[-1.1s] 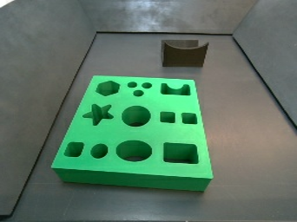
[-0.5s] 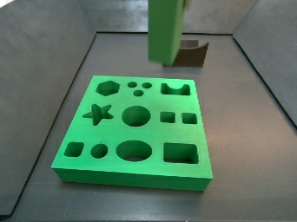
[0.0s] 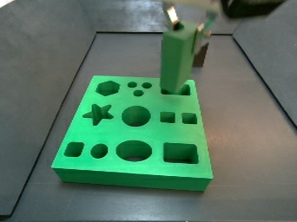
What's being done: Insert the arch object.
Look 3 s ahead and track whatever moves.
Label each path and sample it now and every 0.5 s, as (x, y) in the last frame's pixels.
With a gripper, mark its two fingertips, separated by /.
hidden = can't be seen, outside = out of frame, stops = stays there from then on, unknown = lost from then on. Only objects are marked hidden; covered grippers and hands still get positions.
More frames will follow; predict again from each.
green arch block: (179, 57) (183, 61) (181, 60) (181, 57) (180, 62) (179, 69) (181, 81)
robot gripper: (195, 53)/(179, 45) (200, 60)/(185, 52) (198, 62)/(187, 53) (196, 61)/(191, 51) (193, 66)/(191, 56) (192, 74)/(190, 64) (192, 87)/(191, 77)

